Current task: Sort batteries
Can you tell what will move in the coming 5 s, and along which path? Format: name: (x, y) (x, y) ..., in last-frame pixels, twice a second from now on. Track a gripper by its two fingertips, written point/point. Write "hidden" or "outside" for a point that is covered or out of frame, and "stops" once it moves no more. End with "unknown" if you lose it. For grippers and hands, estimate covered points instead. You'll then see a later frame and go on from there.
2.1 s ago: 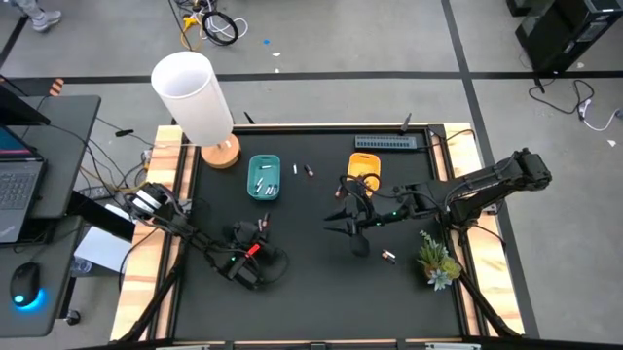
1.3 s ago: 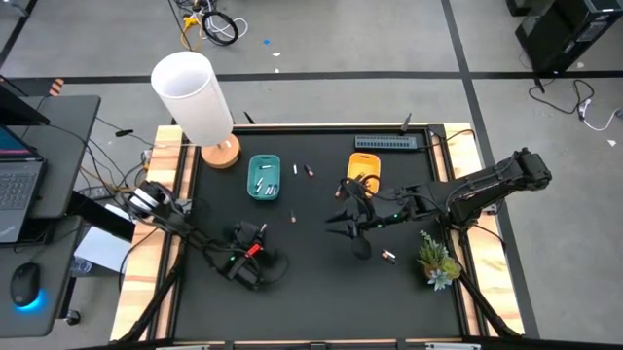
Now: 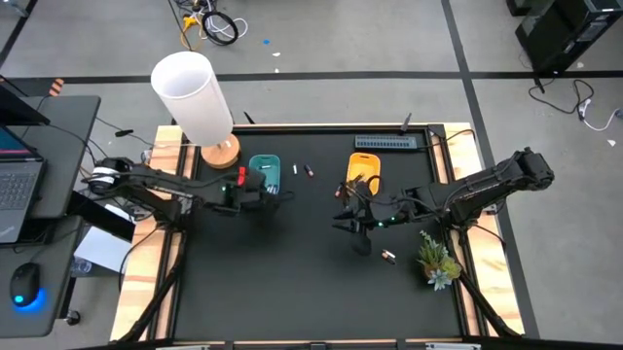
left gripper: (271, 188)/(273, 193) (273, 179)/(274, 186) (281, 175)/(281, 184) (296, 175)/(296, 183) (298, 182)/(298, 190) stops
right gripper: (333, 217)/(332, 226) (335, 220)/(334, 228) (354, 222)/(353, 230) (378, 235)/(380, 243) (380, 255)/(383, 262) stops

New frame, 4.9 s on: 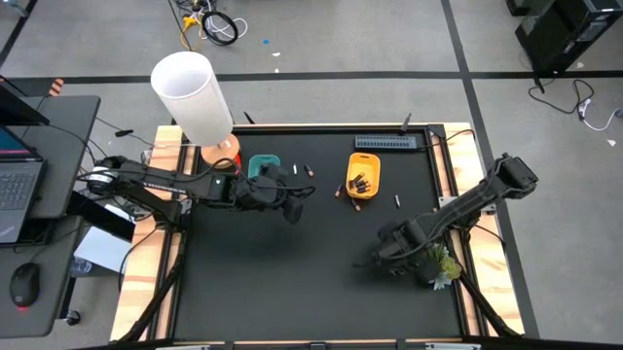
right gripper: (376, 253)/(379, 260) (372, 261)/(376, 267) (375, 264)/(380, 271) (379, 263)/(384, 270) (386, 262)/(391, 269) (388, 262)/(393, 268) (385, 261)/(389, 267) (367, 250)/(372, 257) (365, 244)/(370, 250) (386, 243)/(390, 248) (389, 240)/(393, 245)

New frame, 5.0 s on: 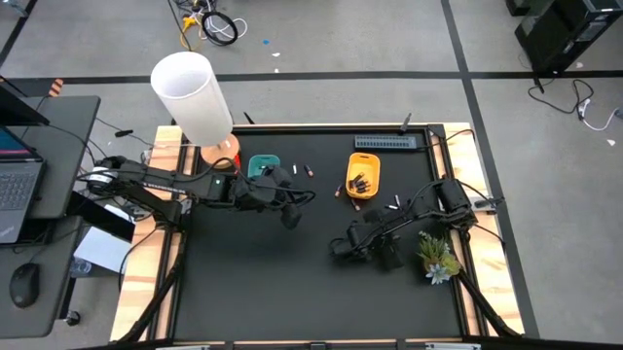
left gripper: (298, 187)/(298, 194) (298, 187)/(298, 194) (296, 179)/(296, 186) (292, 168)/(292, 174) (292, 190)/(292, 195) (292, 192)/(292, 198) (290, 191)/(290, 199) (288, 187)/(287, 198) (280, 172)/(280, 179) stops
right gripper: (389, 240)/(393, 245) (372, 239)/(376, 244) (339, 207)/(344, 211) (356, 174)/(362, 175) (356, 171)/(366, 173) (395, 191)/(403, 193) (398, 198)/(406, 201) (397, 195)/(405, 198) (403, 193)/(411, 195) (403, 194)/(411, 197) (397, 199)/(405, 202)

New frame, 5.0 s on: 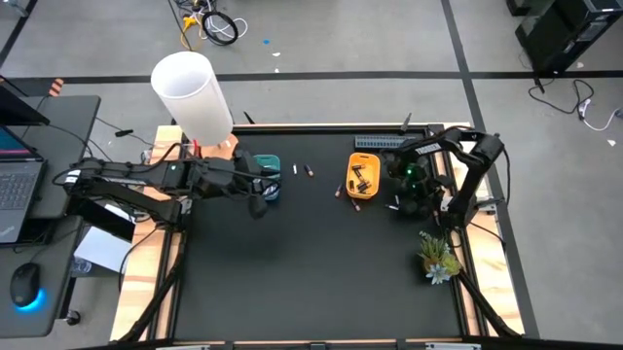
left gripper: (278, 172)/(278, 179) (274, 168)/(274, 175) (271, 164)/(271, 172) (268, 162)/(268, 170) (265, 160)/(265, 169) (264, 159)/(264, 168) (264, 160)/(264, 168) (266, 161)/(266, 170) (270, 163)/(270, 172) (277, 160)/(275, 169) (295, 163)/(301, 163)
right gripper: (397, 199)/(405, 202) (394, 200)/(402, 203) (393, 200)/(401, 203) (393, 201)/(401, 204) (393, 201)/(400, 204) (393, 200)/(400, 203) (395, 187)/(401, 189) (370, 166)/(376, 169) (363, 164)/(367, 168) (336, 155)/(331, 163) (341, 147)/(336, 156)

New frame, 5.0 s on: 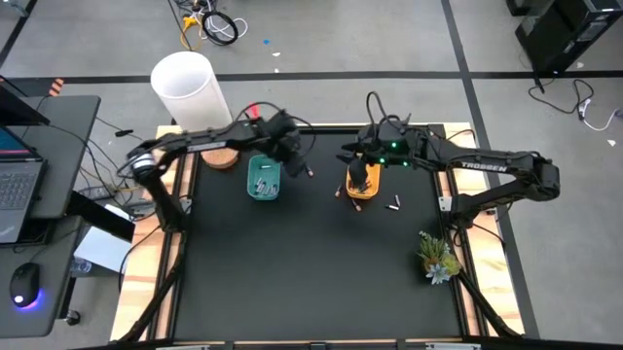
left gripper: (295, 163)/(301, 163) (294, 165)/(302, 165) (294, 169)/(302, 169) (293, 172)/(301, 172) (294, 174)/(301, 174) (295, 174)/(301, 173) (296, 172)/(302, 171) (295, 163)/(301, 162) (277, 177)/(282, 179) (270, 186)/(270, 193) (275, 193)/(274, 200)
right gripper: (341, 147)/(336, 156) (346, 135)/(342, 144) (345, 139)/(340, 146) (344, 141)/(340, 149) (347, 139)/(344, 147) (351, 138)/(351, 147) (351, 139)/(352, 148) (353, 151)/(352, 159) (337, 183)/(344, 187) (313, 172)/(321, 174) (306, 168)/(315, 170)

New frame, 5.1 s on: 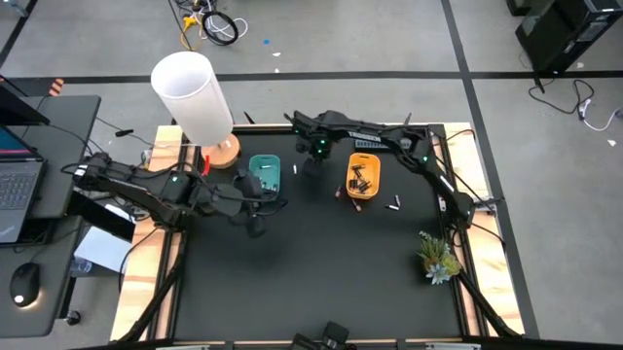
left gripper: (275, 194)/(274, 201) (273, 188)/(272, 196) (268, 184)/(267, 193) (271, 178)/(270, 187) (281, 173)/(285, 178) (294, 169)/(302, 170) (296, 164)/(304, 164) (297, 167)/(305, 166) (298, 168)/(305, 167) (298, 166)/(305, 165) (297, 162)/(304, 161)
right gripper: (305, 167)/(313, 169) (303, 171)/(311, 173) (302, 172)/(310, 173) (315, 159)/(321, 161) (337, 160)/(343, 163) (355, 172)/(361, 175) (357, 173)/(363, 176) (356, 168)/(362, 171) stops

